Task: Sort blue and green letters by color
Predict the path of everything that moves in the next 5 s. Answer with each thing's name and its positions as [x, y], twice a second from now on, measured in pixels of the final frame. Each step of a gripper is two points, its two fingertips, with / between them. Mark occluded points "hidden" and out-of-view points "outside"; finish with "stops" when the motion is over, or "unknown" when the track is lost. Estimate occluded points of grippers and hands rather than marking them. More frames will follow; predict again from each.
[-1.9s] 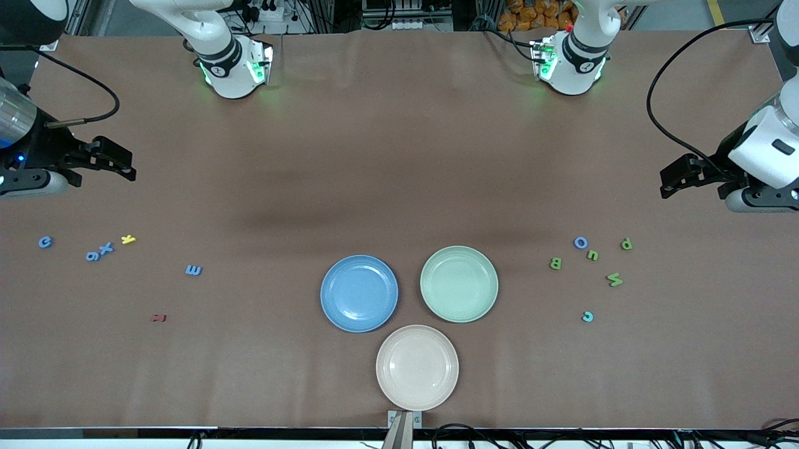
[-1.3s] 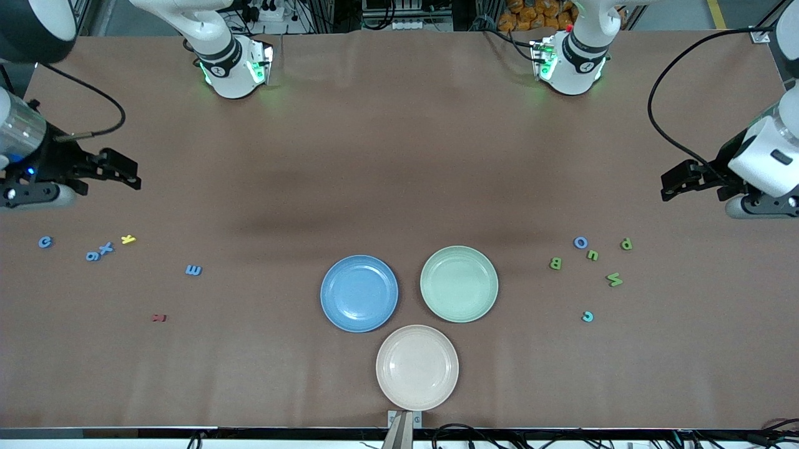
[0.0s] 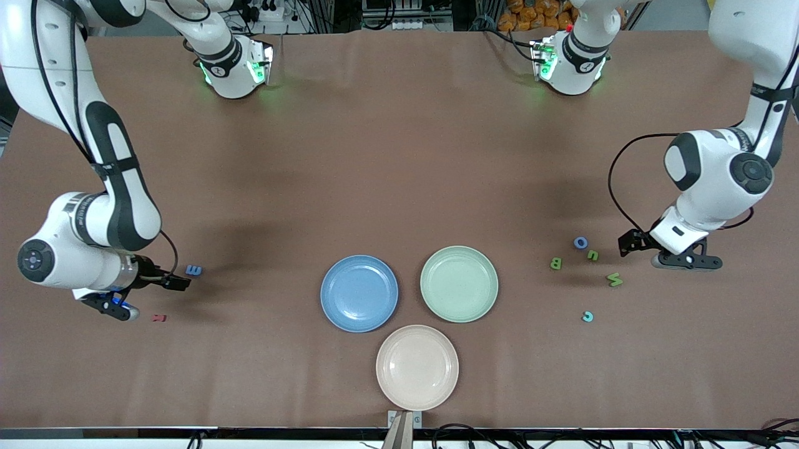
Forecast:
blue letter E: [194, 269] [194, 269] hidden hidden hidden hidden [248, 284] [297, 279] [341, 291] [354, 302] [361, 301]
green letter P: hidden hidden hidden [627, 244] [627, 244] [620, 245] [604, 245] [543, 252] [474, 267] [467, 277] [471, 278]
robot's left gripper: [623, 255]/[659, 258] [609, 256]/[642, 259] [612, 250]/[644, 254] [611, 247]/[640, 252] [614, 245]/[635, 249] [619, 246]/[629, 248] [611, 248]/[621, 249] [543, 255]/[554, 255] [474, 271]/[483, 269] [462, 280]/[487, 275] [521, 281]/[554, 281]
robot's right gripper: [158, 269]/[186, 281] [181, 266]/[208, 277] [176, 269]/[205, 274] [177, 268]/[206, 273] [182, 269]/[204, 273] [187, 272]/[201, 274] [216, 283]/[228, 287] [292, 273]/[304, 280] [338, 286]/[345, 297] [333, 284]/[349, 309] [247, 280]/[273, 296]

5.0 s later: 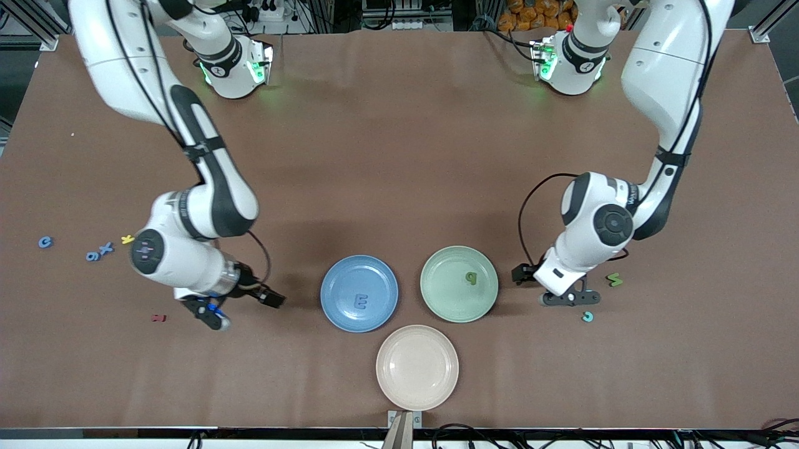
green letter B: hidden hidden [556, 263] [556, 263] [518, 264] [473, 265] [463, 268] stops
robot's left gripper: [517, 283]/[550, 282] [535, 268]/[567, 271] [543, 262]/[571, 265] [550, 264]/[560, 265] [533, 269]/[543, 270] [470, 266]/[480, 264] [460, 273]/[480, 269] [496, 275]/[529, 274] [553, 268]/[587, 274] [585, 262]/[618, 270] [592, 255]/[625, 262]
robot's right gripper: [256, 281]/[281, 299] [172, 263]/[203, 270] [123, 244]/[155, 247] [83, 236]/[115, 232] [37, 231]/[71, 220] [8, 229]/[43, 221] [17, 242]/[51, 236] stops

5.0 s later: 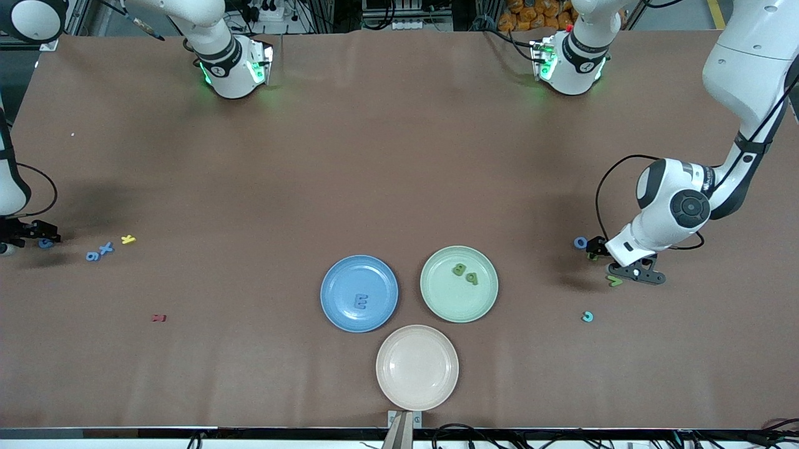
blue letter G: [45, 242] [47, 244] [62, 258] [114, 285] [195, 296] [268, 294] [321, 292] [344, 296] stops
green lowercase letter u: [593, 254] [593, 254] [593, 254] [593, 254] [593, 254] [592, 254] [588, 254] [579, 257] [536, 265] [482, 270] [477, 276]
robot's left gripper: [592, 256]/[625, 263] [589, 253]/[621, 260] [586, 252]/[618, 260] [586, 252]/[617, 259] [587, 252]/[613, 258] [587, 253]/[609, 258] [584, 254]/[593, 256] [582, 254]/[591, 256] [531, 264]/[540, 265] [480, 270]/[489, 269] [469, 279]/[494, 274]
robot's right gripper: [22, 242]/[55, 238] [34, 241]/[47, 239] [49, 256]/[61, 252] [109, 288]/[120, 286] [187, 295]/[199, 298] [271, 281]/[281, 288] [317, 284]/[326, 293] [327, 281]/[345, 298] [259, 286]/[286, 304] [182, 276]/[213, 285] [121, 256]/[150, 256]

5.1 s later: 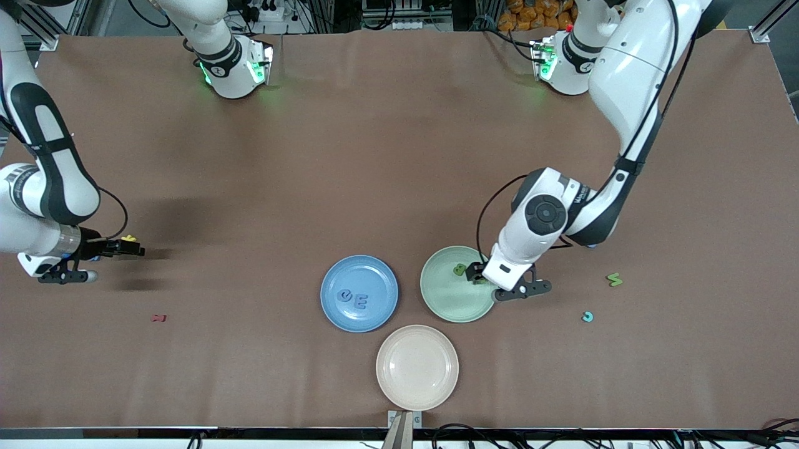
blue letter X: hidden [106, 248] [101, 245] [93, 238] [82, 241] [82, 241] [81, 241] [81, 241] [81, 241] hidden hidden
robot's left gripper: [474, 280]/[505, 274] [536, 286]/[571, 287] [587, 284]/[621, 286] [605, 280]/[639, 280] [597, 283]/[630, 282] [601, 283]/[625, 282] [608, 283]/[620, 283] [594, 287]/[607, 286] [536, 286]/[549, 283] [475, 273]/[486, 269] [472, 281]/[496, 273]
robot's right gripper: [112, 252]/[141, 251] [103, 247]/[131, 243] [95, 247]/[122, 239] [90, 234]/[116, 226] [67, 240]/[96, 227] [51, 247]/[83, 235] [61, 244]/[92, 236] [61, 244]/[92, 236] [64, 244]/[96, 236] [70, 243]/[86, 239] [74, 243]/[86, 240]

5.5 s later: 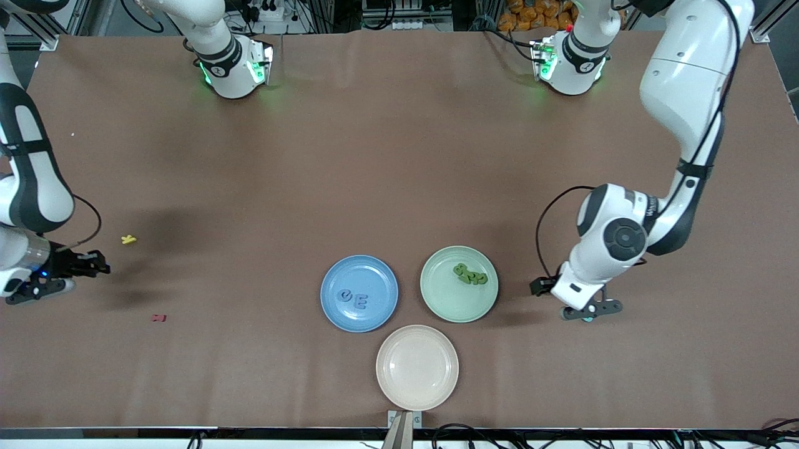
blue letter X: hidden hidden [240, 287] [275, 294] [314, 303] [346, 309] stops
robot's left gripper: [537, 293]/[571, 288] [613, 289]/[651, 288] [644, 259]/[686, 256] [656, 212]/[704, 214] [680, 181]/[734, 184] [683, 147]/[739, 150] [680, 151]/[735, 154] [680, 158]/[734, 161] [679, 167]/[733, 170] stops
robot's right gripper: [94, 272]/[106, 269] [162, 288]/[173, 288] [226, 288]/[236, 292] [315, 291]/[323, 298] [311, 291]/[331, 309] [228, 288]/[258, 301] [134, 277]/[166, 280] [94, 259]/[126, 263] [66, 247]/[97, 251] [77, 250]/[107, 253] [73, 252]/[104, 255]

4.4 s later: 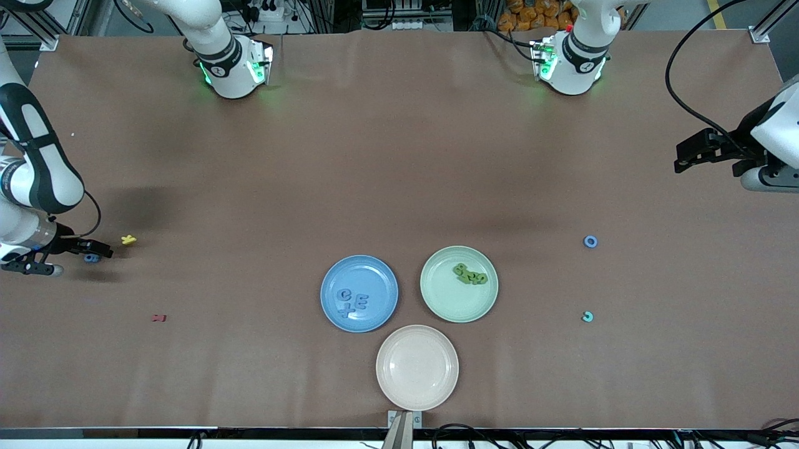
blue lowercase letter g: [91, 258] [91, 258] [91, 258] [91, 258] hidden hidden hidden hidden [312, 297] [353, 305] [372, 310]
robot's right gripper: [77, 250]/[107, 253] [74, 251]/[105, 255] [73, 252]/[103, 255] [75, 253]/[105, 256] [81, 257]/[94, 258] [89, 259]/[102, 259] [132, 291]/[145, 292] [214, 294]/[225, 297] [291, 287]/[300, 294] [353, 293]/[359, 305] [337, 288]/[351, 314]

